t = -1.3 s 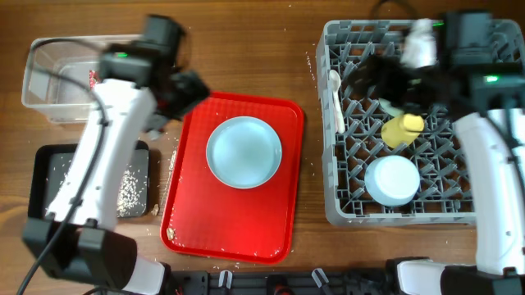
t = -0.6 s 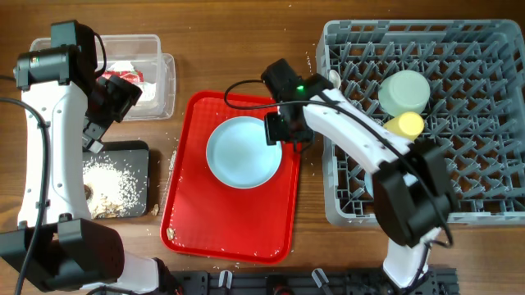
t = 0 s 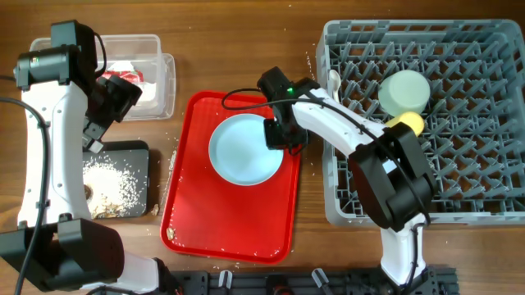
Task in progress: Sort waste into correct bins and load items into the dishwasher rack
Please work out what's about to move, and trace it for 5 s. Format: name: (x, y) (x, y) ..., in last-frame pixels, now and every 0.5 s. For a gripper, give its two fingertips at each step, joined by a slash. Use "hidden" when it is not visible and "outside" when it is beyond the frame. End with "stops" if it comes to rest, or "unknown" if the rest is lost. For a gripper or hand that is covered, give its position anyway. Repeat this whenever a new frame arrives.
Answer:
light blue plate: (246, 149) (314, 73) (393, 48) (381, 50) (377, 58) (374, 68) (375, 75) stops
robot's right gripper: (282, 148)/(282, 148) (375, 79)/(375, 79) (429, 64)/(429, 64) (418, 64)/(418, 64) (403, 68)/(403, 68) (373, 98)/(421, 115) (405, 185)/(448, 205) (416, 200)/(449, 228) (373, 151)/(413, 146) (360, 154)/(400, 142) (362, 155)/(404, 149)

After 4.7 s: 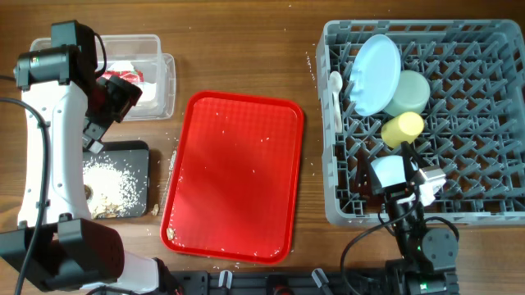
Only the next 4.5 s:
robot's left gripper: (105, 143)/(133, 106) (105, 143)/(133, 106) (105, 143)/(133, 106) (105, 143)/(133, 106) (105, 158)/(135, 122) (119, 175)/(158, 153) (144, 180)/(181, 167) (149, 159)/(188, 158) (129, 161)/(168, 153) (129, 160)/(168, 153)

